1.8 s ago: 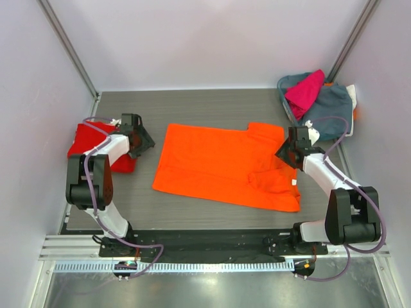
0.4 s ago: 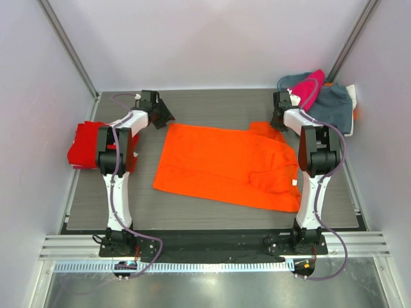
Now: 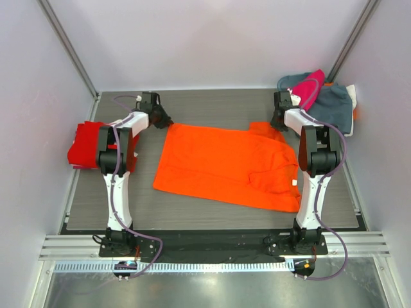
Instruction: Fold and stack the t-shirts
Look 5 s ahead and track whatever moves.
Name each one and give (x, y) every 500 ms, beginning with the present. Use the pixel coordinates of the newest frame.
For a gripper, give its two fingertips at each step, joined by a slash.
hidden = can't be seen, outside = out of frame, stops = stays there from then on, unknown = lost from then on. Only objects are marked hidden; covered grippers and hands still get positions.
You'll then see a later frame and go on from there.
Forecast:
orange t-shirt: (228, 167) (227, 167) (226, 166) (225, 169) (225, 174) (225, 178) stops
robot's left gripper: (172, 124)/(173, 122) (168, 129)/(168, 129) (161, 129)/(161, 129) (158, 137)/(158, 137) (155, 146)/(155, 146) (154, 162)/(158, 159) (155, 150)/(161, 146) (169, 154)/(176, 150) (168, 146)/(175, 143) (163, 152)/(169, 148) (157, 166)/(163, 163)
robot's right gripper: (277, 129)/(277, 129) (273, 127)/(273, 127) (273, 116)/(273, 116) (274, 132)/(274, 132) (276, 145)/(276, 145) (273, 170)/(283, 177) (268, 158)/(277, 163) (254, 185)/(258, 187) (250, 167)/(253, 168) (246, 177)/(246, 177) (246, 177)/(246, 177)

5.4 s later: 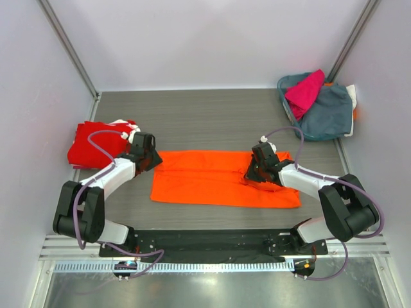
robot's left gripper: (155, 163)/(160, 160) (157, 167)/(158, 166) (152, 166)/(157, 163) (155, 172)/(161, 169) (158, 175)/(160, 174) (156, 173)/(156, 173) (152, 178)/(157, 176) (153, 164)/(158, 161) (164, 153)/(169, 151) (164, 153)/(167, 152) (163, 149)/(166, 147)
robot's right gripper: (246, 177)/(246, 177) (246, 177)/(246, 177) (246, 177)/(246, 177) (246, 177)/(246, 177) (246, 177)/(246, 177) (246, 176)/(246, 176) (246, 177)/(247, 177) (259, 167)/(260, 167) (279, 156)/(279, 156) (292, 165)/(292, 165) (281, 167)/(281, 167)

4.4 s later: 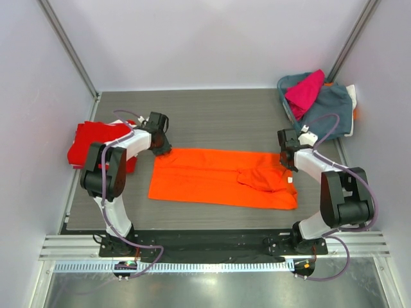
orange t-shirt: (222, 178) (222, 178) (222, 177) (223, 174) (223, 175) (223, 176) (220, 174) (218, 173) (218, 173) (218, 173) (216, 168)
robot's left gripper: (164, 153)/(168, 152) (163, 150)/(166, 149) (164, 147)/(164, 147) (167, 153)/(167, 153) (170, 180)/(170, 180) (187, 216)/(187, 216) (196, 193)/(197, 192) (177, 171)/(189, 166) (191, 155)/(193, 154) (190, 154)/(195, 152) (190, 147)/(190, 147)
robot's right gripper: (291, 166)/(291, 166) (285, 166)/(285, 166) (270, 181)/(270, 181) (272, 182)/(272, 182) (269, 154)/(269, 154) (246, 133)/(246, 133) (228, 122)/(229, 123) (236, 124)/(243, 126) (248, 153)/(254, 154) (245, 153)/(250, 154) (244, 145)/(244, 145)

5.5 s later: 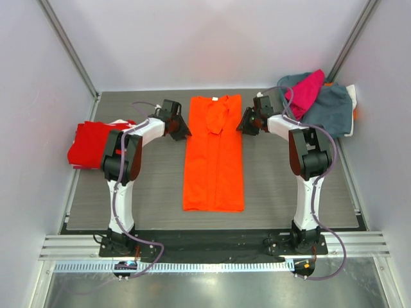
orange t-shirt: (214, 155) (214, 155) (214, 155) (214, 155) (214, 155) (214, 155) (214, 153) (214, 145) (214, 135) (215, 131) (215, 127)
robot's left gripper: (187, 137)/(191, 135) (176, 169)/(183, 165) (179, 194)/(185, 191) (177, 208)/(184, 205) (179, 211)/(185, 208) (183, 207)/(186, 206) (186, 200)/(186, 200) (187, 167)/(187, 167) (188, 142)/(188, 142) (188, 133)/(188, 133) (188, 128)/(188, 128)
robot's right gripper: (237, 130)/(243, 132) (241, 162)/(250, 165) (242, 195)/(249, 197) (242, 205)/(247, 207) (242, 208)/(242, 209) (242, 209)/(242, 209) (240, 199)/(240, 199) (242, 167)/(242, 167) (241, 142)/(241, 143) (241, 134)/(242, 134) (240, 129)/(240, 129)

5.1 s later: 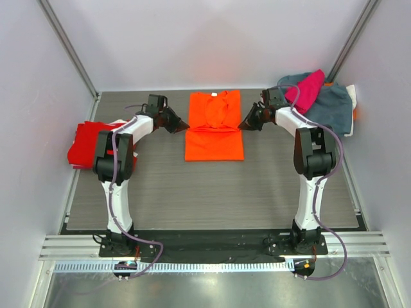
orange t-shirt: (215, 126) (215, 125) (215, 125) (215, 125) (215, 125) (215, 125) (214, 128) (213, 146) (212, 161) (213, 159) (213, 156)
robot's left gripper: (188, 127)/(188, 127) (181, 134)/(190, 124) (179, 159)/(186, 153) (180, 160)/(186, 155) (182, 159)/(187, 154) (186, 157)/(189, 155) (187, 161)/(187, 161) (185, 178)/(185, 178) (178, 189)/(178, 189) (179, 179)/(179, 179) (179, 162)/(179, 162)
robot's right gripper: (240, 128)/(240, 128) (239, 129)/(250, 137) (243, 156)/(249, 160) (240, 155)/(245, 158) (241, 158)/(241, 158) (241, 157)/(241, 157) (242, 160)/(242, 160) (244, 175)/(244, 175) (252, 184)/(252, 184) (252, 169)/(252, 169) (249, 150)/(249, 150)

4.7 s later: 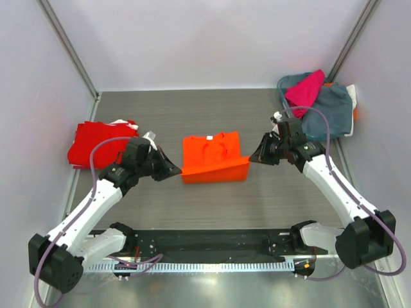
orange t-shirt: (214, 158) (213, 155) (212, 151) (213, 141) (213, 132) (213, 132) (213, 132) (213, 132) (214, 133) (210, 128) (207, 124)
robot's left gripper: (180, 171)/(180, 171) (178, 153)/(178, 153) (179, 137)/(179, 137) (179, 121)/(179, 121) (175, 116)/(184, 105) (181, 118)/(188, 111) (184, 121)/(190, 115) (188, 117)/(191, 115) (188, 120)/(188, 120) (181, 111)/(181, 111) (174, 116)/(180, 109)
robot's right gripper: (251, 159)/(251, 159) (247, 144)/(247, 144) (243, 130)/(243, 130) (240, 117)/(240, 117) (235, 111)/(248, 120) (235, 113)/(241, 117) (234, 116)/(241, 120) (237, 118)/(238, 119) (236, 118)/(237, 118) (234, 106)/(234, 106) (223, 103)/(233, 108)

